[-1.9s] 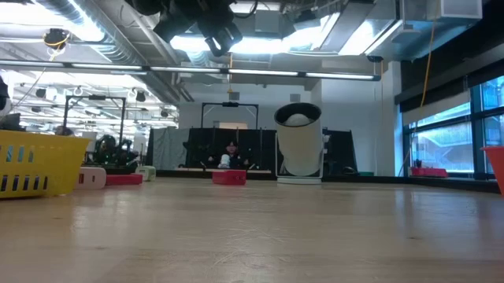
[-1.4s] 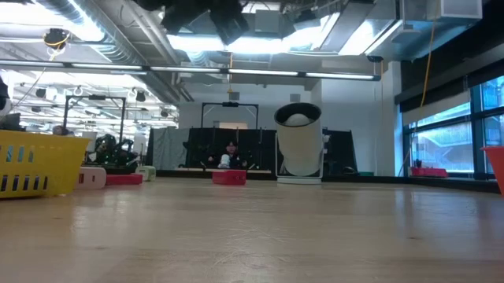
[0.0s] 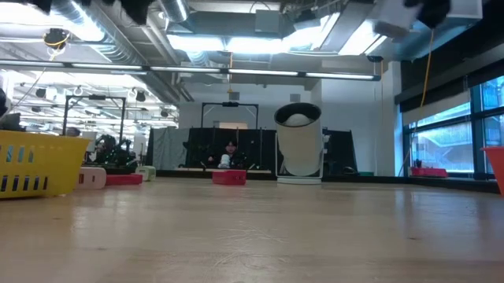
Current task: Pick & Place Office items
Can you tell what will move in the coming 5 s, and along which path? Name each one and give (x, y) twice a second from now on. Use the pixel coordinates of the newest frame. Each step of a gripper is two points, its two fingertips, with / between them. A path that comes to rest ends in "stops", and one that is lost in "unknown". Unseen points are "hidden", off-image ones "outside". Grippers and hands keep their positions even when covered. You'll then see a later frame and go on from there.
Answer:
white box: (396, 16) (496, 41) hidden hidden hidden hidden hidden hidden hidden hidden hidden
robot's left gripper: outside outside outside outside outside outside outside (173, 23)/(165, 4) (182, 64)/(182, 58) (222, 103)/(216, 106) (218, 136)/(206, 138)
robot's right gripper: (405, 4)/(399, 16) outside outside outside outside outside (458, 67)/(461, 79) (343, 57)/(357, 66) (300, 21)/(308, 38) (302, 21)/(307, 37) (306, 29)/(310, 43)

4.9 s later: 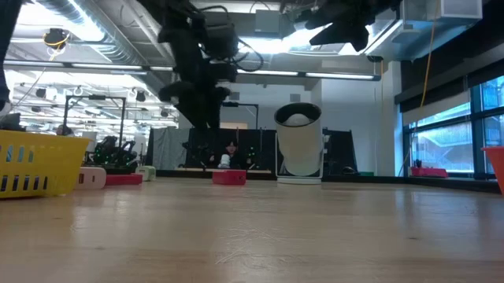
red tape dispenser: (229, 177) (229, 177) (229, 177) (230, 177) (229, 177) (230, 154) (241, 96) (251, 38) (254, 4) hidden hidden
robot's left gripper: (216, 132)/(205, 134) (228, 151)/(213, 155) (228, 166)/(210, 170) (240, 165)/(223, 170) (237, 178)/(219, 184) (233, 169)/(219, 174) (228, 154)/(217, 155) (266, 79)/(256, 62) (264, 3)/outside outside outside
robot's right gripper: (306, 28)/(310, 43) (308, 31)/(311, 45) (309, 34)/(313, 47) (310, 32)/(312, 45) (310, 32)/(312, 45) (310, 31)/(312, 44) (312, 33)/(312, 45) (322, 44)/(320, 48) outside/(309, 4) outside outside

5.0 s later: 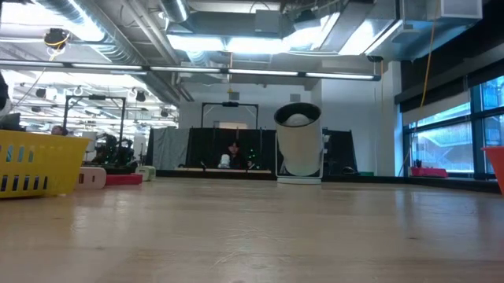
red tape dispenser: hidden (215, 19) (219, 32) (220, 37) (220, 39) (219, 40) (218, 41) (217, 41) (219, 41) (222, 39) (233, 24)
robot's left gripper: outside (215, 20)/(213, 27) (223, 31)/(222, 43) (223, 34)/(222, 47) (221, 37)/(220, 49) (221, 37)/(219, 49) (221, 37)/(220, 49) (222, 37)/(220, 49) (225, 36)/(223, 48) (224, 37)/(222, 49) (228, 26)/(228, 38)
robot's right gripper: outside outside outside/(250, 15) (222, 8)/(234, 28) (219, 15)/(231, 36) (229, 4)/(242, 28) (231, 13)/(246, 36) (223, 17)/(238, 40) (209, 28)/(223, 52) (213, 33)/(219, 44) (221, 15)/(227, 27)

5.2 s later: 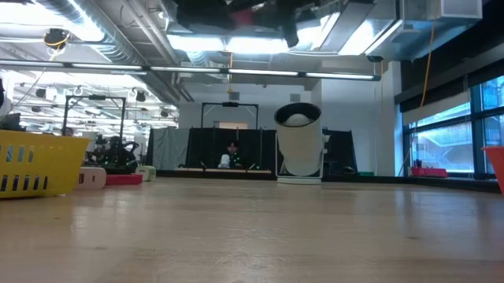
robot's left gripper: (229, 21)/(231, 33) (210, 31)/(220, 28) (173, 18)/(172, 1) (166, 39)/(161, 21) (166, 41)/(163, 24) (167, 41)/(163, 25) (169, 47)/(165, 31) (169, 47)/(166, 31) (169, 47)/(166, 31) (166, 60)/(167, 46) (128, 108)/(136, 105)
robot's right gripper: (229, 3)/(235, 15) outside outside (452, 27)/(454, 39) outside outside outside outside outside (411, 84)/(424, 92) (386, 90)/(396, 90)

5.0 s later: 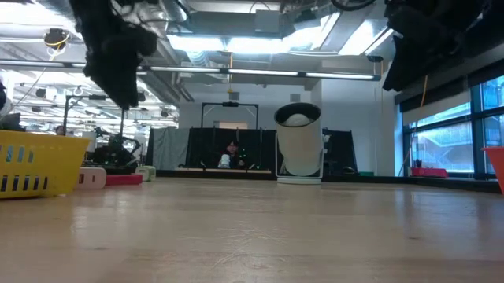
flat red box: (123, 179) (123, 179) (122, 179) (121, 179) (121, 179) (121, 170) (148, 100) (95, 67) (45, 84) (25, 124) (28, 142)
robot's left gripper: (128, 108)/(136, 105) (115, 143)/(126, 145) (111, 164)/(120, 169) (119, 176)/(126, 182) (122, 179)/(125, 184) (124, 170)/(127, 171) (152, 107)/(155, 104) (97, 66)/(95, 54) (64, 91)/(50, 85) (40, 126)/(17, 127) (43, 134)/(18, 138)
robot's right gripper: (386, 90)/(396, 90) (384, 90)/(392, 88) (384, 89)/(391, 87) (385, 86)/(392, 85) (384, 86)/(391, 85) (385, 86)/(392, 86) (387, 88)/(393, 88) (385, 87)/(392, 88) (379, 82)/(387, 86) stops

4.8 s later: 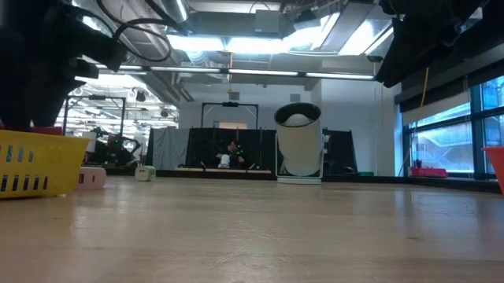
flat red box: (25, 135) (33, 152) (41, 169) stops
small green and white sharpener: (146, 174) (146, 174) (146, 174) (146, 174) (146, 174) (149, 173) (160, 174) (167, 175) stops
robot's left gripper: (41, 134)/(19, 138) (46, 132)/(21, 138) (114, 77)/(115, 84) (156, 100)/(170, 99) (150, 135)/(165, 137) (139, 153)/(154, 158) (137, 167)/(153, 169) (145, 165)/(160, 165) (158, 149)/(171, 147) (162, 152)/(175, 149) (161, 166)/(174, 164)
robot's right gripper: (378, 81)/(386, 86) (379, 82)/(387, 87) (380, 82)/(386, 87) (380, 82)/(384, 85) (381, 78)/(384, 81) (395, 69)/(394, 74) (396, 64)/(395, 71) (398, 65)/(395, 71) (397, 64)/(395, 71) (396, 61)/(393, 68) (396, 59)/(391, 67)

